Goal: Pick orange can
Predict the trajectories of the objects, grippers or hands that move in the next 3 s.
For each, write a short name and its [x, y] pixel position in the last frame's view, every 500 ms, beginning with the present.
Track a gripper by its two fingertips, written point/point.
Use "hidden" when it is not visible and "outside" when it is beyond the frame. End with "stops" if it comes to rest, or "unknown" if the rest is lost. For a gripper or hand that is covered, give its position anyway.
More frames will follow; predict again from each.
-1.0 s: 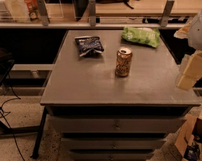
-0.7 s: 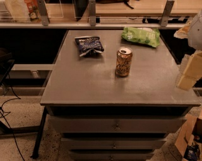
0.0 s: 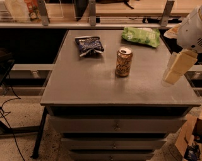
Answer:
robot gripper: [166, 84]/[164, 35] [151, 78]/[153, 37] [139, 75]/[142, 41] [125, 72]/[130, 43] [120, 68]/[125, 44] [119, 63]/[122, 45] [117, 58]/[120, 45]

